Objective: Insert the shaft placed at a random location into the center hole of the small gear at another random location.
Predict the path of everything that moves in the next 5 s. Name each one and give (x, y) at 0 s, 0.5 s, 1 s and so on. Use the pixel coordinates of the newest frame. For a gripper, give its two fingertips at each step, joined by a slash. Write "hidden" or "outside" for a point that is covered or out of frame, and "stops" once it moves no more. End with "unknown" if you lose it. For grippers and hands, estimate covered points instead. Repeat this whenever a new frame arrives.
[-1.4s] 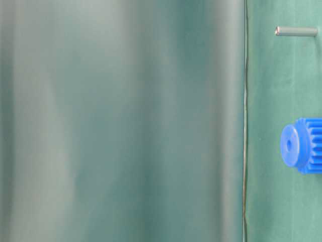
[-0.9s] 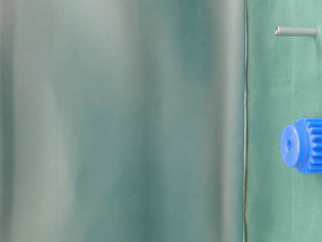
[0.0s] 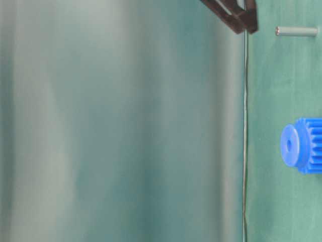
silver metal shaft: (296, 31) (296, 31) (296, 31) (287, 32) (257, 36) (248, 45) (239, 55) (237, 108) (237, 138) (238, 145) (260, 146)
black robot gripper: (253, 30)/(239, 31) (270, 33)/(256, 34) (283, 35)/(271, 35) (272, 35)/(266, 36) (240, 39)/(235, 39) (232, 48)/(227, 48) (223, 59)/(219, 59) (220, 111)/(216, 111) (219, 141)/(216, 140) (220, 148)/(217, 147) (242, 150)/(238, 149)

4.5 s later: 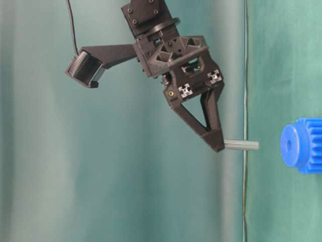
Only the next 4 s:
silver metal shaft: (238, 145) (260, 146) (275, 146) (286, 146) (296, 145) (302, 145) stops
black robot gripper: (220, 148)/(216, 147) (242, 150)/(238, 149) (257, 150)/(253, 149) (268, 151)/(264, 150) (280, 151)/(275, 149) (286, 151)/(282, 149) (261, 134)/(256, 133) (219, 106)/(214, 106) (176, 78)/(171, 78)

